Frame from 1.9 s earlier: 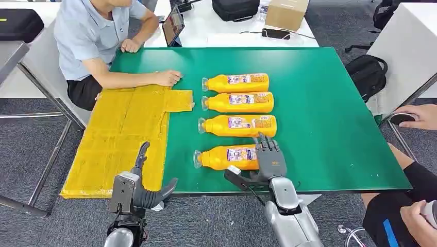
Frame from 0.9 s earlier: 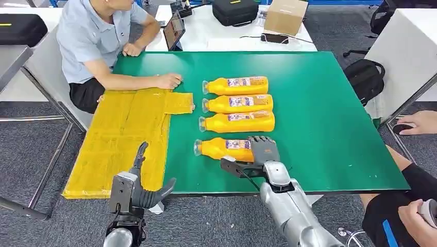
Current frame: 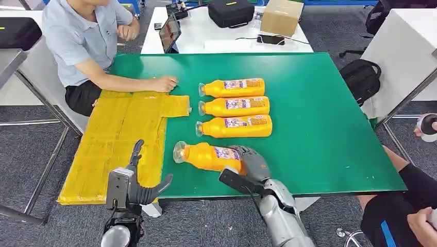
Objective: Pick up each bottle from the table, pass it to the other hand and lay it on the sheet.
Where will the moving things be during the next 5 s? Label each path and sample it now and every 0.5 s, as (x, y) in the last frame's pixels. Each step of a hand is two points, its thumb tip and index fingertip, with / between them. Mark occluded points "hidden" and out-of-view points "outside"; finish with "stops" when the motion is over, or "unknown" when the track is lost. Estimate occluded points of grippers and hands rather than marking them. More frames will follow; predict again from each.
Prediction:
orange detergent bottle: (215, 158) (227, 139) (187, 153) (166, 166) (168, 172) (170, 172) (169, 171) (147, 160) (121, 145) (131, 148) (140, 151)
left robot hand: (171, 175)/(141, 141) (180, 179)/(152, 142) (191, 187)/(164, 147) (193, 185)/(168, 144) (193, 183)/(172, 141) (192, 182)/(172, 147) (191, 181)/(168, 154) (168, 168)/(141, 146) (141, 151)/(110, 136) (150, 157)/(129, 136) (160, 163)/(148, 135)
right robot hand: (231, 170)/(231, 147) (231, 160)/(243, 132) (204, 171)/(207, 136) (190, 186)/(186, 149) (190, 194)/(180, 157) (188, 198)/(179, 158) (183, 202)/(180, 156) (180, 203)/(178, 158) (180, 205)/(177, 160) (178, 208)/(174, 161) (176, 211)/(170, 163)
human hand (man in light blue shirt) on the right: (119, 29)/(119, 36) (163, 15)/(167, 7) (155, 14)/(160, 10) (155, 15)/(162, 13) (149, 15)/(155, 16) (144, 32)/(150, 36) (143, 61)/(152, 67) (134, 50)/(141, 56) (130, 48)/(134, 55) (127, 51)/(130, 58) (125, 55)/(125, 62)
human hand (person in black shorts) on the right: (419, 134)/(416, 128) (419, 154)/(418, 143) (426, 178)/(416, 184) (428, 187)/(415, 203) (427, 188)/(416, 204) (429, 189)/(420, 203) (431, 190)/(425, 202) (434, 187)/(430, 197) (435, 184)/(432, 194) (433, 183)/(426, 189) (432, 182)/(419, 185)
human hand (person in black shorts) on the left: (430, 210)/(434, 234) (436, 217)/(436, 233) outside outside outside outside outside outside (400, 220)/(392, 233) (404, 208)/(396, 219) (407, 195)/(401, 204)

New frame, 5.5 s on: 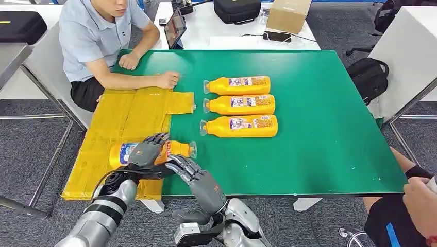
orange detergent bottle: (150, 154) (151, 154) (151, 154) (151, 154) (144, 120) (140, 88) (141, 81) stops
orange detergent bottle: (240, 126) (242, 135) (245, 149) (245, 161) (243, 164) (241, 162) (241, 156) (234, 151) (226, 136) (197, 141) (167, 158)
left robot hand: (170, 169)/(167, 134) (164, 158)/(154, 124) (153, 146)/(128, 111) (129, 147)/(86, 114) (118, 150)/(68, 117) (117, 149)/(65, 114) (121, 147)/(71, 110) (137, 154)/(97, 121) (169, 172)/(141, 135) (186, 184)/(159, 147) (192, 189)/(166, 147)
right robot hand: (175, 214)/(167, 164) (173, 215)/(166, 161) (172, 217)/(166, 160) (209, 196)/(215, 150) (242, 189)/(251, 150) (256, 183)/(264, 148) (253, 174)/(260, 143) (248, 168)/(252, 143) (239, 161)/(248, 133) (216, 166)/(223, 133) (193, 179)/(191, 142)
human hand (man in light blue shirt) on the left: (175, 72)/(180, 76) (184, 98)/(190, 101) (200, 137)/(209, 140) (211, 155)/(209, 162) (183, 118)/(176, 126) (162, 83)/(155, 91) (163, 86)/(161, 92) (161, 104)/(164, 109) stops
human hand (man in light blue shirt) on the right: (122, 59)/(121, 66) (125, 58)/(124, 64) (130, 56)/(128, 63) (131, 56)/(129, 62) (125, 57)/(123, 64) (119, 56)/(118, 63) (117, 56)/(116, 63) (117, 60)/(115, 67) (117, 57)/(116, 64) stops
human hand (person in black shorts) on the right: (430, 181)/(412, 180) outside outside outside outside (412, 134)/(405, 122) (409, 136)/(402, 126) (418, 134)/(412, 124) (432, 142)/(428, 133) (433, 173)/(430, 177) (433, 200)/(429, 214)

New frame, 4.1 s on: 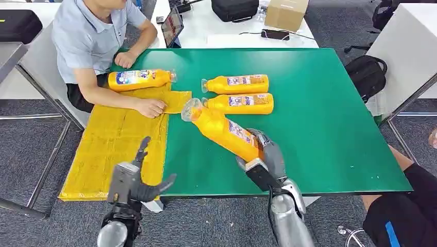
orange detergent bottle: (225, 132) (190, 144) (162, 163) (150, 175) (141, 168) (132, 153) (132, 148) (147, 154) (163, 151) (165, 150) (166, 149)
orange detergent bottle: (239, 103) (239, 103) (239, 103) (239, 103) (239, 103) (239, 103) (239, 103) (240, 103) (242, 104) (242, 104) (249, 110)
left robot hand: (175, 175)/(149, 137) (189, 187)/(161, 149) (191, 187)/(167, 143) (182, 186)/(162, 150) (168, 179)/(145, 154) (150, 166)/(123, 144) (142, 161)/(120, 138) (151, 165)/(144, 136) (169, 161)/(166, 131) (179, 154)/(169, 118) (169, 135)/(144, 100)
right robot hand: (238, 159)/(247, 130) (210, 167)/(217, 133) (190, 183)/(184, 145) (180, 197)/(161, 157) (180, 204)/(158, 161) (183, 210)/(164, 163) (185, 213)/(165, 164) (181, 214)/(158, 165) (170, 219)/(149, 171) (167, 215)/(148, 164) (159, 228)/(145, 167)
human hand (man in light blue shirt) on the left: (163, 102)/(166, 106) (163, 102)/(166, 106) (163, 102)/(166, 106) (163, 102)/(166, 106) (163, 102)/(166, 106) (163, 102)/(166, 106) (163, 101)/(166, 106) (164, 101)/(168, 106) (166, 102)/(169, 106) (167, 95)/(170, 100) (199, 106)/(204, 111)
human hand (person in black shorts) on the right: (434, 144)/(431, 136) (433, 180)/(429, 187) (432, 203)/(429, 217) (433, 206)/(429, 220) (434, 200)/(431, 213) (435, 194)/(433, 205) (436, 191)/(434, 201) (436, 191)/(434, 201) outside outside outside
human hand (person in black shorts) on the left: outside outside outside outside outside outside (391, 214)/(383, 224) (389, 190)/(381, 198) (403, 181)/(396, 190) outside outside

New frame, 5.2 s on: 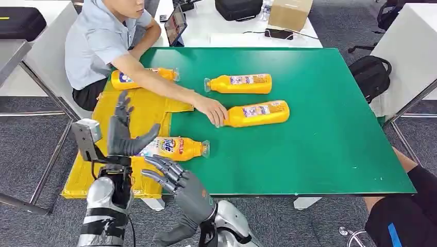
orange detergent bottle: (166, 149) (151, 136) (136, 123) (134, 97) (133, 94) (134, 96) (134, 98) (132, 96) stops
orange detergent bottle: (253, 114) (253, 135) (253, 156) (252, 155) (251, 153) (249, 150) (247, 147) (235, 141) (214, 132) (173, 146) (163, 154)
left robot hand: (158, 126)/(126, 92) (135, 134)/(89, 103) (111, 143)/(53, 113) (120, 144)/(67, 114) (124, 144)/(75, 114) (128, 144)/(82, 114) (132, 145)/(88, 114) (158, 160)/(126, 128) (177, 174)/(149, 144) (185, 177)/(155, 144) (185, 177)/(160, 130)
right robot hand: (155, 238)/(143, 172) (203, 209)/(198, 158) (251, 179)/(254, 143) (261, 178)/(269, 141) (262, 173)/(270, 140) (260, 167)/(268, 138) (258, 162)/(266, 137) (249, 159)/(255, 134) (225, 157)/(236, 125) (191, 172)/(195, 135) (181, 186)/(180, 146)
human hand (man in light blue shirt) on the left: (220, 117)/(226, 121) (194, 118)/(195, 125) (169, 119)/(165, 129) (164, 94)/(160, 103) (149, 103)/(145, 111) (132, 120)/(128, 127) (114, 136)/(110, 144) stops
human hand (person in black shorts) on the right: outside outside (430, 126)/(422, 114) (410, 125)/(402, 113) (407, 127)/(398, 117) (410, 129)/(398, 122) (412, 132)/(399, 128) (418, 145)/(416, 136) (427, 180)/(424, 178) (434, 207)/(431, 219) (432, 203)/(425, 218)

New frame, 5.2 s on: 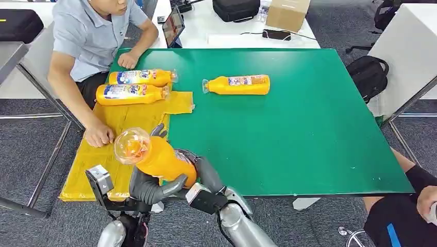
orange detergent bottle: (158, 158) (160, 159) (162, 161) (160, 155) (141, 134) (111, 124) (111, 134) (117, 144) (123, 151) (128, 155) (130, 153)
orange detergent bottle: (238, 85) (238, 85) (238, 85) (238, 85) (238, 85) (238, 85) (238, 85) (238, 85) (238, 85) (238, 85) (239, 96)
left robot hand: (185, 177)/(163, 125) (185, 175)/(162, 133) (186, 172)/(162, 142) (183, 165)/(156, 141) (159, 145)/(128, 126) (126, 136)/(112, 108) (123, 147)/(119, 118) (130, 159)/(131, 127) (139, 165)/(144, 128) (150, 155)/(141, 110) (138, 128)/(106, 86)
right robot hand: (178, 191)/(173, 150) (178, 190)/(172, 149) (178, 189)/(171, 148) (167, 191)/(172, 140) (164, 193)/(160, 142) (167, 193)/(156, 145) (167, 196)/(150, 148) (165, 199)/(146, 151) (162, 200)/(143, 154) (161, 204)/(143, 156) (167, 204)/(159, 151)
human hand (man in light blue shirt) on the left: (113, 134)/(109, 143) (113, 134)/(109, 143) (113, 134)/(109, 143) (113, 134)/(110, 143) (110, 134)/(107, 143) (96, 127)/(91, 135) (86, 128)/(78, 137) (80, 122)/(71, 130) (75, 105)/(71, 112) (119, 75)/(121, 82) (193, 90)/(193, 99)
human hand (person in black shorts) on the right: (432, 202)/(423, 218) (432, 208)/(426, 223) (432, 214)/(428, 229) (432, 209)/(428, 227) (432, 203)/(428, 219) (432, 199)/(428, 212) (431, 196)/(425, 204) (431, 196)/(425, 205) (433, 199)/(429, 216) (434, 194)/(431, 208) (435, 185)/(433, 195)
human hand (person in black shorts) on the left: outside outside outside outside outside (395, 216)/(392, 228) (396, 208)/(392, 220) (397, 203)/(393, 214) outside outside outside

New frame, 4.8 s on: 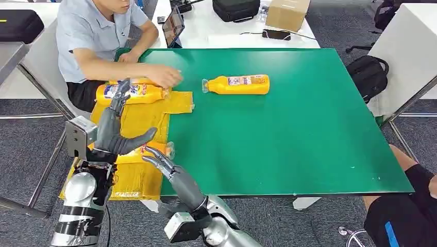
orange detergent bottle: (129, 152) (130, 154) (130, 154) (130, 144) (129, 126) (129, 115) (131, 113) stops
orange detergent bottle: (238, 85) (242, 113) (239, 143) (238, 155) (236, 154) (234, 151) (228, 147) (226, 132) (237, 100) (167, 143) (158, 153)
left robot hand: (155, 129)/(128, 80) (112, 128)/(72, 95) (125, 149)/(82, 113) (134, 158)/(91, 121) (140, 159)/(101, 122) (145, 160)/(108, 123) (145, 157)/(110, 121) (155, 159)/(124, 122) (183, 173)/(160, 134) (188, 173)/(160, 135) (186, 169)/(166, 122)
right robot hand: (160, 207)/(143, 158) (176, 201)/(183, 141) (223, 181)/(237, 136) (242, 173)/(256, 134) (241, 172)/(252, 135) (239, 168)/(247, 136) (236, 159)/(241, 136) (235, 148)/(242, 124) (234, 126)/(256, 96) (183, 164)/(184, 128) (182, 179)/(171, 138)
human hand (man in light blue shirt) on the left: (179, 73)/(182, 80) (214, 117)/(211, 127) (207, 141)/(203, 152) (189, 141)/(182, 152) (163, 126)/(154, 135) (145, 87)/(140, 95) (145, 41)/(150, 47) (157, 40)/(162, 45) (165, 44)/(170, 48) stops
human hand (man in light blue shirt) on the right: (121, 57)/(120, 65) (124, 57)/(122, 65) (124, 57)/(122, 65) (123, 57)/(122, 65) (122, 58)/(121, 65) (121, 60)/(121, 66) (116, 58)/(115, 64) (110, 51)/(108, 56) (113, 49)/(111, 55) stops
human hand (person in black shorts) on the right: (435, 185)/(433, 195) outside (434, 133)/(423, 120) (426, 136)/(415, 123) (412, 141)/(403, 128) (405, 146)/(396, 132) (412, 142)/(406, 130) (424, 143)/(421, 141) (432, 171)/(427, 185) (432, 200)/(429, 218) (434, 214)/(432, 231)

